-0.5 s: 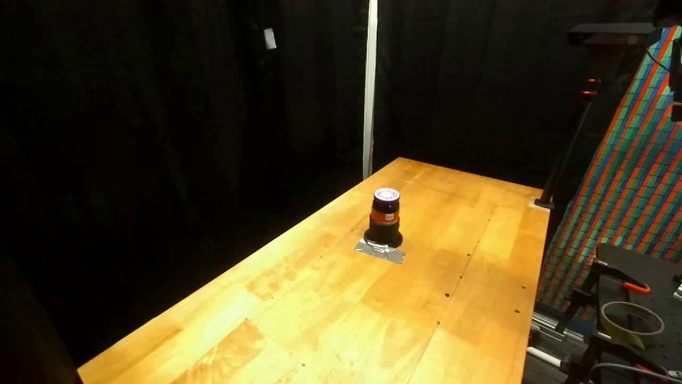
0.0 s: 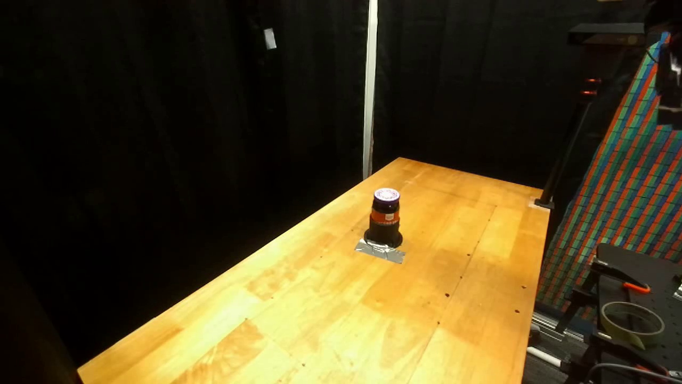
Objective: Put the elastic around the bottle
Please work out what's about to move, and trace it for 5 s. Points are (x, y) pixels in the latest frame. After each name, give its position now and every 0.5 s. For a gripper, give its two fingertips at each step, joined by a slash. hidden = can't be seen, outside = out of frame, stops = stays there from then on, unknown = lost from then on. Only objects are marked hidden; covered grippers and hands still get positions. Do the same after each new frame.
thin black elastic band: hidden hidden (437, 195) (413, 197) (389, 199) (380, 201) (380, 201) (380, 202) (380, 202) (380, 204) (385, 207)
gripper: (665, 123)/(681, 128) (527, 163)/(531, 174) (442, 180)/(437, 193) (396, 185)/(387, 198) (385, 189)/(375, 202) (384, 189)/(376, 204) (385, 191)/(378, 207) (383, 193)/(375, 209) (382, 195)/(371, 210) (386, 199)/(373, 213) (403, 198)/(390, 216)

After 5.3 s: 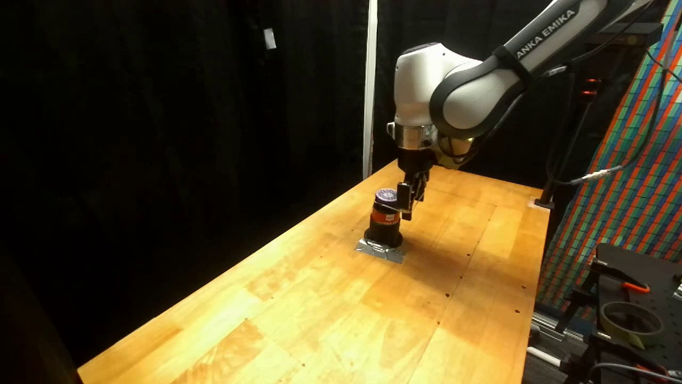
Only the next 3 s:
gripper: (418, 200)/(407, 218) (416, 215)/(411, 223) (408, 197)/(407, 199) (397, 198)/(396, 200) (413, 223)/(407, 228) (428, 197)/(412, 215) (440, 172)/(423, 193)

